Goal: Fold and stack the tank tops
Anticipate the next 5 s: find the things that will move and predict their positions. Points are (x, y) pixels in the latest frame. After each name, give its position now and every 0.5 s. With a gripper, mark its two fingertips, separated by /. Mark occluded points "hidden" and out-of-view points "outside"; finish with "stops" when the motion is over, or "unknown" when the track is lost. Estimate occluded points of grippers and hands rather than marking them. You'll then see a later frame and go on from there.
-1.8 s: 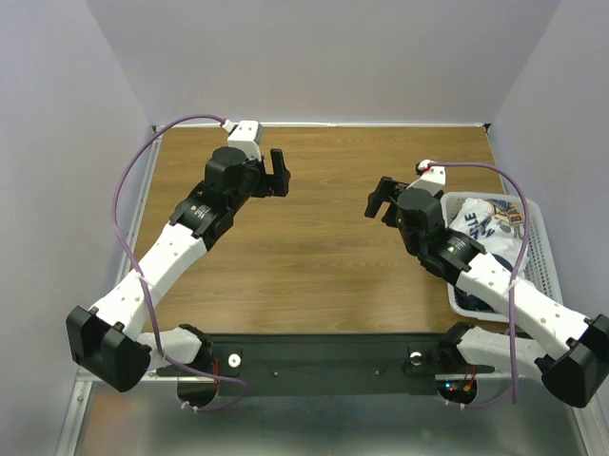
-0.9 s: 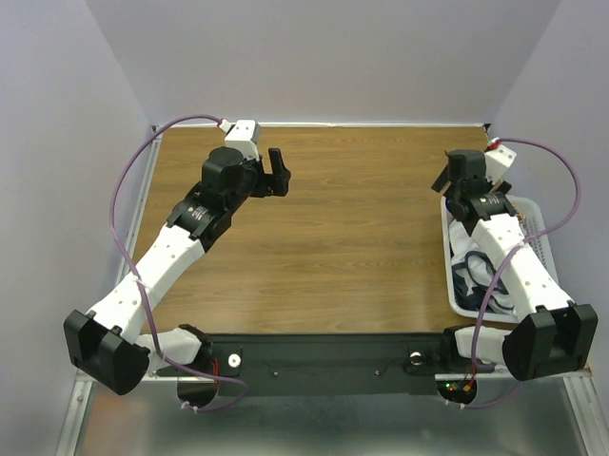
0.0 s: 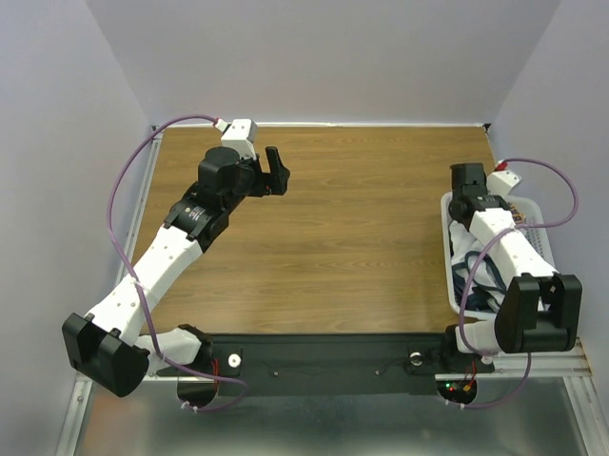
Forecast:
white tank top with navy trim: (488, 249) (458, 183) (385, 164) (277, 215) (278, 217) (278, 217) (278, 217) (279, 199) (288, 150) (311, 92) (313, 164)
robot's left gripper: (255, 171)/(288, 172) (253, 170)/(286, 171) (235, 165)/(269, 162) (225, 173)/(257, 164) (231, 221)/(252, 206) (222, 213)/(241, 196) (215, 214)/(231, 196) (228, 191)/(228, 191) (203, 88)/(203, 88) (180, 82)/(180, 82) (223, 227)/(223, 227)
robot's right gripper: (476, 219)/(476, 219) (489, 139)/(489, 139) (346, 94)/(346, 94) (333, 187)/(362, 188) (339, 171)/(353, 175) (321, 177)/(333, 180) (324, 180)/(329, 181) (323, 166)/(323, 166) (355, 64)/(355, 64) (428, 37)/(428, 37) (395, 203)/(395, 204)

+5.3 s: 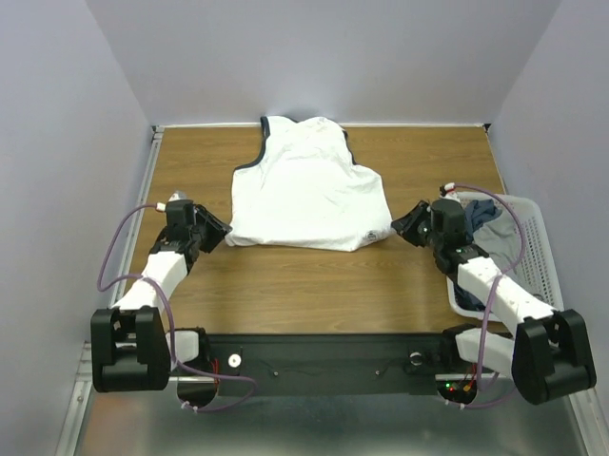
white tank top with navy trim: (308, 193) (308, 193) (308, 193) (309, 195) (310, 197) (311, 199) (311, 200) (310, 202) (309, 204) stops
robot's left gripper: (221, 236)/(230, 227) (222, 208)/(234, 199) (232, 224)/(244, 215) (238, 214)/(238, 214) (236, 216)/(236, 216) (239, 258)/(239, 258) (250, 284)/(250, 284) (254, 289)/(254, 289) (243, 274)/(253, 269) (256, 277)/(262, 273) (264, 303)/(271, 297)
robot's right gripper: (392, 222)/(396, 225) (395, 231)/(408, 239) (396, 235)/(410, 244) (402, 237)/(404, 238) (411, 227)/(412, 228) (407, 247)/(416, 253) (405, 242)/(418, 250) (405, 241)/(420, 249) (405, 240)/(419, 248) stops

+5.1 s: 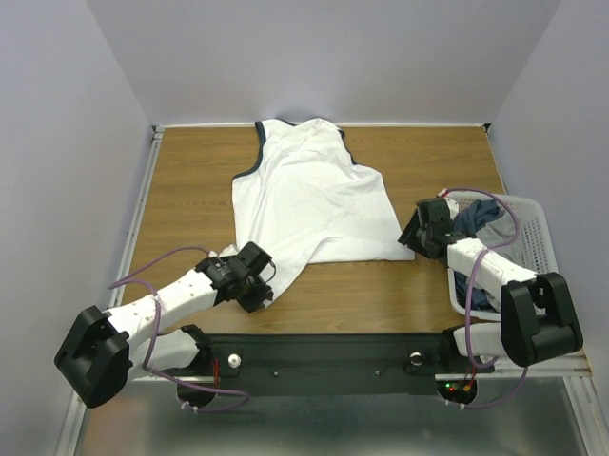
robot's left gripper: (262, 305)/(271, 298) (257, 307)/(268, 298) (245, 278)/(245, 278) (222, 254)/(222, 254) (221, 248)/(221, 248) (218, 248)/(218, 248) (216, 246)/(216, 246) (216, 246)/(216, 246) (216, 247)/(216, 247) (213, 246)/(213, 246) (206, 233)/(206, 233)
robot's right gripper: (402, 238)/(416, 246) (402, 237)/(416, 245) (400, 234)/(415, 242) (398, 238)/(413, 246) (395, 248)/(408, 255) (394, 245)/(406, 252) (389, 248)/(393, 250) (384, 264)/(386, 265) (385, 277)/(387, 278) (385, 238)/(390, 240) (366, 251)/(372, 253)

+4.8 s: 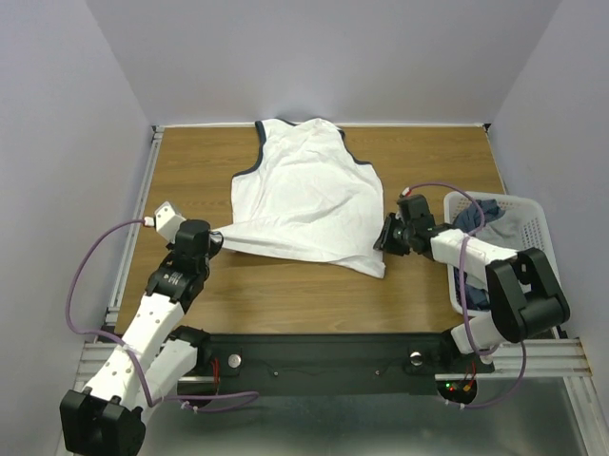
white tank top with navy trim: (306, 200) (306, 200) (307, 213) (307, 213) (307, 213) (307, 210) (308, 196) (323, 173) (309, 184) (325, 132) (322, 59)
robot's left gripper: (206, 238)/(206, 238) (206, 230)/(206, 230) (206, 230)/(206, 230) (209, 235)/(209, 235) (213, 235)/(213, 235) (214, 235)/(214, 235) (221, 224)/(221, 224) (206, 131)/(206, 131) (181, 53)/(181, 53) (232, 0)/(232, 0) outside
robot's right gripper: (372, 247)/(378, 249) (357, 261)/(363, 262) (354, 290)/(360, 290) (375, 286)/(385, 289) (375, 289)/(385, 294) (369, 287)/(376, 290) (383, 257)/(383, 257) (448, 122)/(448, 122) (433, 44)/(433, 44) (424, 38)/(424, 38) outside

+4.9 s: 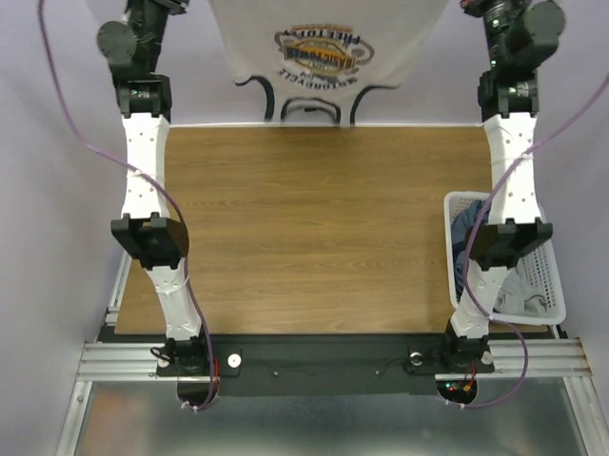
white tank top with navy trim: (322, 40) (323, 136) (324, 181) (324, 197) (326, 204) (326, 209) (326, 210) (326, 210) (326, 210) (326, 210) (333, 214)
robot's left gripper: outside (240, 129)/(240, 129) (248, 224)/(248, 224) (233, 255)/(233, 255) (231, 261)/(231, 261) (230, 273)/(240, 262) (224, 198)/(235, 189) (218, 159)/(229, 153) (209, 161)/(218, 155) (211, 161)/(220, 155) (221, 181)/(229, 174)
robot's right gripper: outside (413, 129)/(413, 129) (406, 232)/(406, 232) (415, 255)/(415, 255) (420, 261)/(420, 261) (413, 260)/(429, 273) (350, 245)/(366, 248) (249, 263)/(258, 261) (231, 277)/(240, 274) (232, 282)/(239, 279) (264, 298)/(264, 298)

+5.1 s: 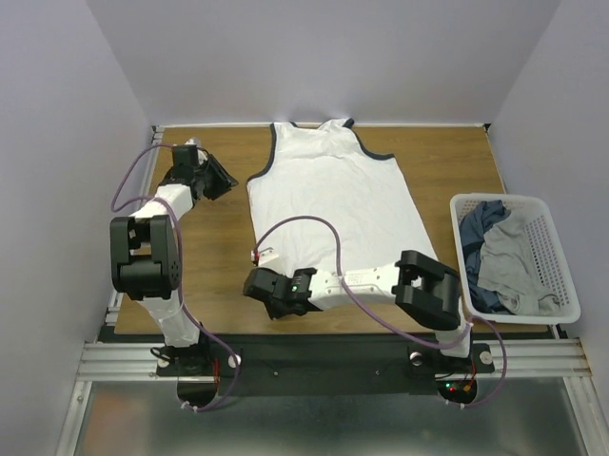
white tank top with navy trim: (336, 216) (337, 216) (337, 216) (335, 218) (319, 225) (312, 228) (322, 227) (327, 227) (331, 227) stops
robot's left gripper: (229, 188)/(237, 182) (245, 197)/(253, 191) (244, 196)/(253, 190) (249, 192)/(250, 192) (234, 192)/(234, 192) (229, 182)/(229, 182) (250, 169)/(250, 169) (273, 172)/(273, 172) (287, 173)/(287, 173) (292, 178)/(292, 178) (295, 178)/(295, 178)
robot's right gripper: (275, 307)/(275, 307) (276, 309)/(276, 309) (276, 309)/(276, 309) (276, 310)/(276, 310) (247, 315)/(247, 315) (232, 310)/(232, 310) (263, 304)/(263, 304) (289, 306)/(289, 306) (305, 308)/(305, 308) (312, 311)/(312, 311) (316, 310)/(316, 310)

